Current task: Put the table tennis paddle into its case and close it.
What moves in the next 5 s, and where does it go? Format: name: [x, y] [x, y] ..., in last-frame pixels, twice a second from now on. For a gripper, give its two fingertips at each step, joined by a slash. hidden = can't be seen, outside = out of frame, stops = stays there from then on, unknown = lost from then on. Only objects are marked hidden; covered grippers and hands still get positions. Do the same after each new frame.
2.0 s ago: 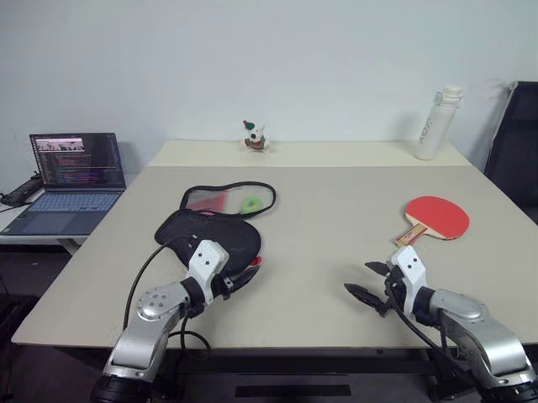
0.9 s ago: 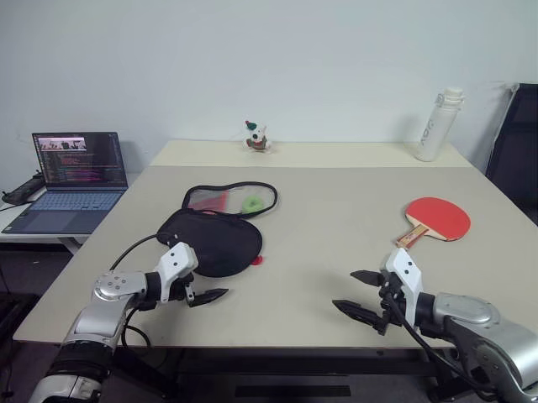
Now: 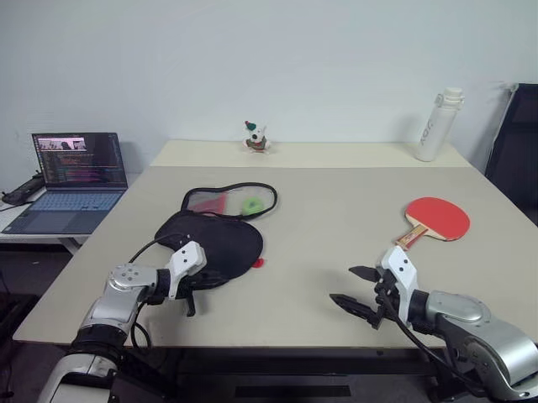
red table tennis paddle: [434, 219] [434, 219] [430, 219] [429, 219] [424, 217] stops
black and red paddle case: [218, 228] [264, 232] [267, 232] [267, 233] [264, 232] [262, 232] [271, 233] [294, 238] [305, 238] stops
green ring zipper pull: [251, 205] [264, 211] [264, 211] [264, 212] [259, 212] [256, 212] [260, 213] [271, 217] [278, 219] stops
left gripper: [230, 280]/[225, 275] [315, 257]/[312, 252] [310, 262]/[305, 253] [267, 258]/[259, 245] [257, 255]/[247, 240] [259, 253]/[248, 237] [259, 254]/[248, 239] [259, 259]/[248, 243] [260, 261]/[249, 245] [261, 261]/[251, 245] [266, 260]/[257, 243]
right gripper: [330, 295]/[349, 269] [336, 290]/[356, 265] [340, 281]/[362, 260] [327, 258]/[350, 247] [298, 257]/[318, 244] [286, 259]/[303, 246] [311, 257]/[317, 251] [344, 250]/[348, 246] [365, 228]/[372, 216] [361, 222]/[375, 201] [338, 250]/[357, 241]

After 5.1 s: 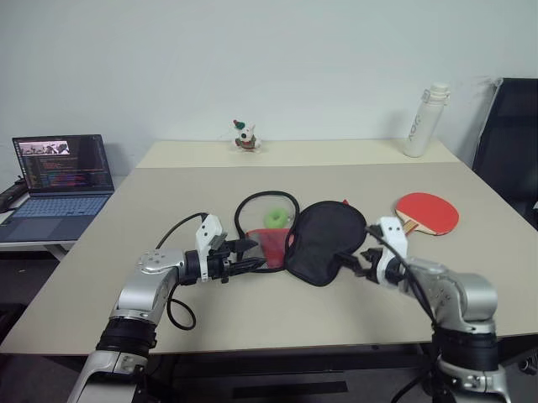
red table tennis paddle: [421, 217] [421, 217] [421, 217] [421, 217] [421, 217] [421, 217] [421, 217] [421, 217] [411, 214] [427, 230] [430, 241]
right gripper: [334, 255]/[353, 249] [315, 259]/[329, 251] [311, 253]/[316, 248] [339, 248]/[342, 244] [345, 244]/[351, 240] [354, 233]/[372, 229] [387, 238]/[409, 222] [384, 232]/[404, 221] [401, 231]/[409, 227] [426, 255]/[435, 248] [429, 265]/[440, 258]

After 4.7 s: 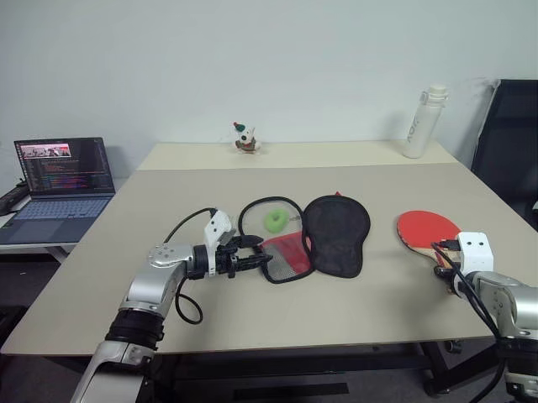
red table tennis paddle: [432, 240] [429, 241] [422, 236] [408, 195] [358, 206] [334, 217] [334, 224] [335, 226] [336, 226] [340, 226] [344, 226]
black and red paddle case: [303, 236] [301, 236] [301, 236] [298, 236] [300, 236] [301, 236] [301, 236] [301, 236] [302, 236] [306, 236] [315, 232]
left gripper: [273, 257]/[264, 240] [277, 258]/[269, 240] [284, 253]/[279, 232] [274, 264]/[267, 244] [273, 265]/[267, 245] [273, 265]/[267, 245] [273, 265]/[266, 245] [273, 263]/[267, 243] [250, 250]/[245, 241] [244, 244]/[240, 240] [267, 231]/[265, 228]
right gripper: [435, 269]/[444, 260] [425, 263]/[438, 256] [423, 257]/[432, 251] [406, 218]/[417, 213] [358, 229]/[368, 224] [334, 239]/[345, 234] [333, 245]/[345, 240] [325, 238]/[344, 232] [327, 234]/[351, 221] [335, 235]/[360, 219] [343, 242]/[367, 224]

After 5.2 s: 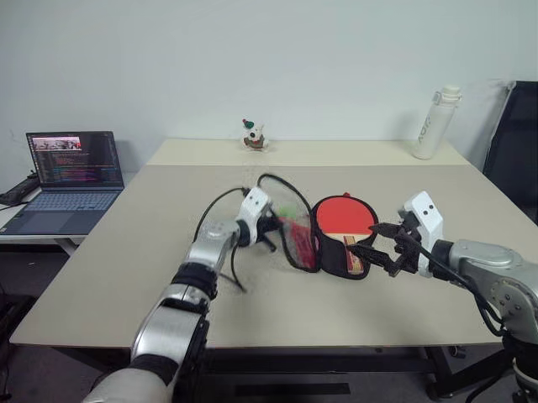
red table tennis paddle: [346, 226] [340, 226] [341, 226] [339, 226] [331, 224] [325, 224] [299, 238] [285, 265] [287, 275] stops
black and red paddle case: [320, 229] [340, 233] [340, 233] [338, 233] [330, 233] [324, 231] [299, 247] [285, 277] [287, 289] stops
green ring zipper pull: [286, 217] [278, 217] [280, 217] [278, 219] [271, 221] [266, 222] [250, 224] [239, 234] [241, 240] stops
left gripper: [283, 222]/[281, 219] [339, 200]/[335, 197] [295, 220]/[292, 218] [275, 230]/[273, 227] [272, 231]/[270, 228] [256, 251]/[254, 249] [252, 273]/[250, 269] [255, 278]/[252, 275] [256, 281]/[253, 278] [255, 281]/[252, 278] [247, 258]/[245, 254]
right gripper: [346, 247]/[369, 228] [375, 233]/[400, 219] [367, 234]/[394, 229] [352, 239]/[374, 237] [341, 239]/[357, 240] [335, 243]/[340, 241] [308, 256]/[313, 254] [292, 286]/[297, 284] [298, 297]/[303, 296] [306, 295]/[318, 290] [283, 268]/[303, 250]

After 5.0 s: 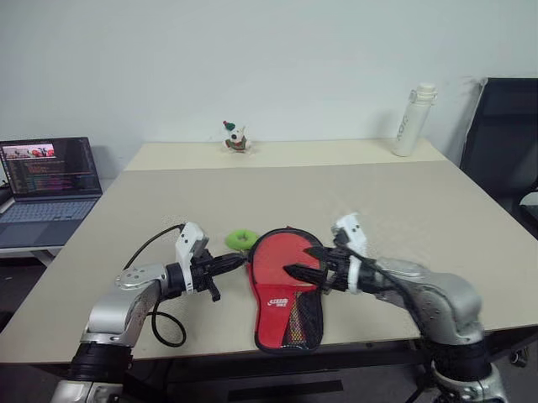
red table tennis paddle: [288, 275] [288, 275] [288, 275] [288, 275] [289, 276] [289, 277] [290, 277] [293, 277] stops
black and red paddle case: [288, 289] [290, 289] [290, 289] [290, 289] [290, 290] [290, 290] [290, 290] [293, 290] stops
green ring zipper pull: [243, 240] [244, 240] [245, 241] [249, 242] [248, 233] [247, 225] [268, 217] [300, 214] [334, 231] [338, 234] [338, 237]
left gripper: [247, 258]/[245, 254] [251, 239]/[230, 222] [256, 242]/[239, 230] [254, 243]/[248, 236] [252, 233]/[247, 229] [249, 224]/[246, 221] [269, 217]/[266, 215] [299, 214]/[296, 212] [333, 232]/[334, 228] [337, 236]/[339, 230] [321, 241]/[321, 230]
right gripper: [283, 268]/[303, 250] [272, 275]/[296, 256] [272, 272]/[296, 254] [276, 265]/[298, 251] [269, 271]/[290, 256] [263, 277]/[283, 260] [261, 278]/[282, 261] [261, 284]/[282, 267] [266, 285]/[287, 269] [266, 285]/[287, 269] [277, 284]/[298, 266]

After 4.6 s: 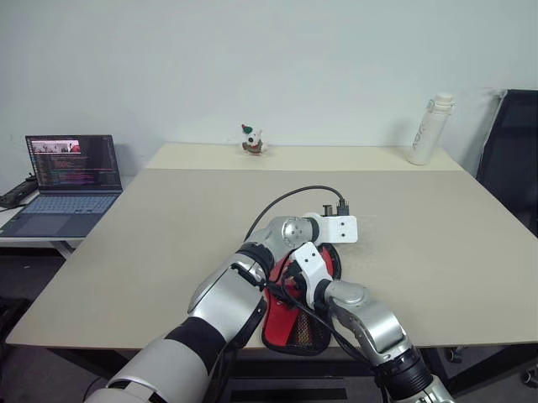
green ring zipper pull: [338, 235] [338, 237] [338, 239] [335, 239] [335, 239] [334, 238] [333, 235] [339, 233] [352, 261] [365, 302] [366, 351]
left gripper: [336, 238]/[341, 229] [317, 242]/[316, 230] [298, 245]/[291, 232] [311, 265]/[305, 250] [312, 267]/[305, 252] [310, 266]/[303, 251] [312, 267]/[305, 252] [319, 270]/[313, 255] [323, 271]/[317, 256] [327, 269]/[321, 254] [329, 269]/[322, 253]
right gripper: [265, 285]/[286, 269] [280, 283]/[300, 265] [295, 282]/[315, 261] [343, 264]/[360, 238] [339, 255]/[356, 236] [338, 250]/[349, 233] [333, 246]/[339, 232] [340, 238]/[344, 233] [354, 266]/[357, 261] [367, 308]/[370, 300] [370, 360]/[374, 350]

